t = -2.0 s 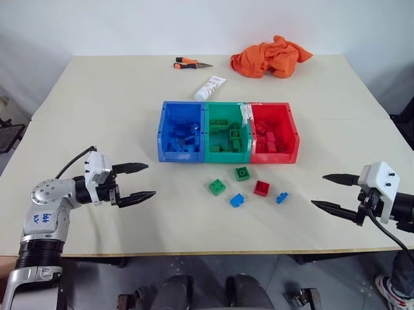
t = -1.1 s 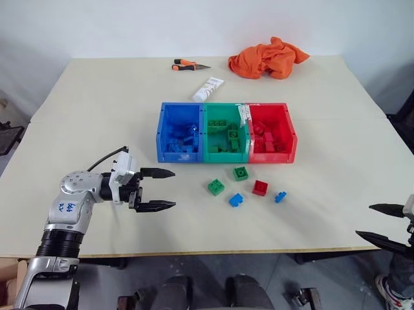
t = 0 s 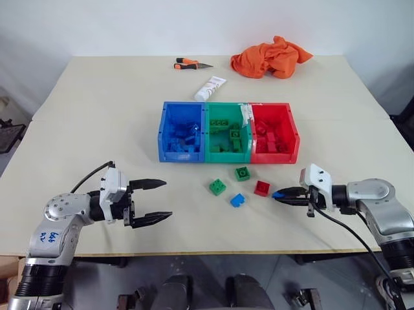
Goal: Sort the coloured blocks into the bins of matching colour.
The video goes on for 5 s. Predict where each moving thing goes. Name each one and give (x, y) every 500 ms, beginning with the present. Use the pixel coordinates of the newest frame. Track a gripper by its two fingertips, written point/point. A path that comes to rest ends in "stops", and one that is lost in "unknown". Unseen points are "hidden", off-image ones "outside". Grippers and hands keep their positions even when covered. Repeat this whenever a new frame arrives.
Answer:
small blue block: (279, 195) (252, 140) (177, 116) (168, 134) (179, 134) stops
red block: (262, 189) (256, 187) (256, 187) (253, 186) (261, 188) (263, 189) (261, 189) (278, 125) (283, 130) stops
blue block: (237, 200) (232, 200) (232, 200) (229, 200) (237, 200) stops
dark green block: (243, 174) (237, 173) (236, 173) (234, 172) (242, 173) stops
bright green block: (217, 187) (212, 187) (212, 187) (209, 187) (217, 187) stops
left gripper: (167, 183)/(172, 213) (168, 177)/(174, 206) (170, 174)/(177, 203) stops
right gripper: (276, 192)/(274, 198) (249, 137)/(248, 144) (179, 108)/(174, 121) (209, 123)/(201, 147) (296, 178)/(290, 200) (276, 174)/(270, 194) (263, 183)/(257, 196) (285, 120)/(271, 133) (278, 136)/(269, 157) (280, 170)/(277, 192) (241, 187)/(242, 208)

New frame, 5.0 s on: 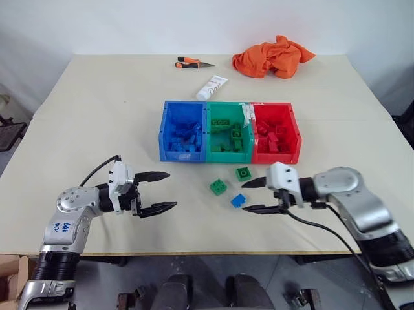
blue block: (238, 201) (231, 190) (214, 164) (191, 148) (177, 138) (184, 138) stops
dark green block: (243, 174) (241, 173) (239, 173) (238, 173) (237, 173) (242, 174) (245, 174) (238, 173) (231, 170) stops
right gripper: (241, 187)/(242, 208) (223, 183)/(224, 198) (212, 154)/(210, 170) (200, 135)/(195, 155) (217, 141)/(213, 165) (285, 179)/(279, 198) (259, 165)/(252, 182) (247, 169)/(243, 180) (239, 176)/(238, 178) (244, 171)/(236, 190) (243, 172)/(234, 189)

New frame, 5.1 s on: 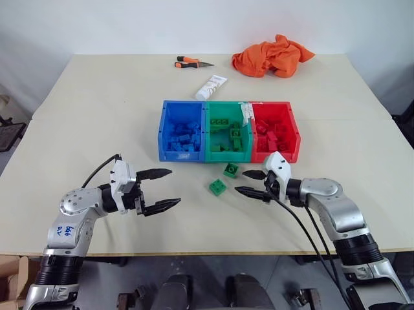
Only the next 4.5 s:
dark green block: (231, 170) (231, 170) (227, 169) (227, 167) (227, 155) (225, 129) (222, 133) (222, 134) (223, 134) (219, 133)
left gripper: (173, 171)/(181, 200) (169, 170)/(179, 198) (169, 172)/(179, 200) (170, 171)/(179, 199) (172, 170)/(181, 198) (175, 169)/(184, 197) (173, 172)/(181, 199) (168, 175)/(175, 203) (164, 179)/(173, 208) (164, 179)/(173, 208)
right gripper: (242, 173)/(234, 188) (241, 166)/(234, 180) (233, 163)/(225, 178) (232, 162)/(223, 175) (232, 148)/(221, 161) (240, 124)/(227, 147) (266, 156)/(258, 184) (266, 174)/(261, 201) (209, 175)/(207, 201) (212, 177)/(210, 192)

